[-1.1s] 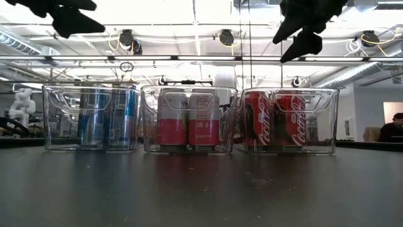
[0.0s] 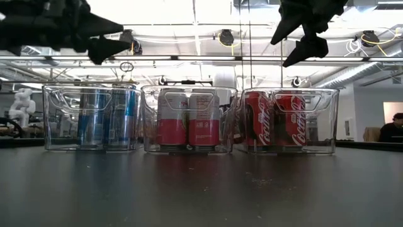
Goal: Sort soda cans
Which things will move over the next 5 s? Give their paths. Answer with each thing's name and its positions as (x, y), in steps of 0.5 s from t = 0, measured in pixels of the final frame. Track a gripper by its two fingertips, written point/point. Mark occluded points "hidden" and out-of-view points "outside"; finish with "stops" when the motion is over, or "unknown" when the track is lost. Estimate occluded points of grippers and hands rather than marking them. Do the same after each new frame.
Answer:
left gripper: (123, 28)/(131, 45) (108, 42)/(117, 58) (99, 49)/(110, 66) (99, 54)/(111, 69) stops
right gripper: (272, 44)/(284, 66) (272, 44)/(284, 66) (276, 48)/(287, 69) (276, 48)/(287, 69) (270, 53)/(275, 72) (281, 57)/(280, 78) (300, 62)/(293, 85) (314, 49)/(302, 73) (325, 40)/(309, 64) (324, 43)/(309, 65) (324, 44)/(309, 65)

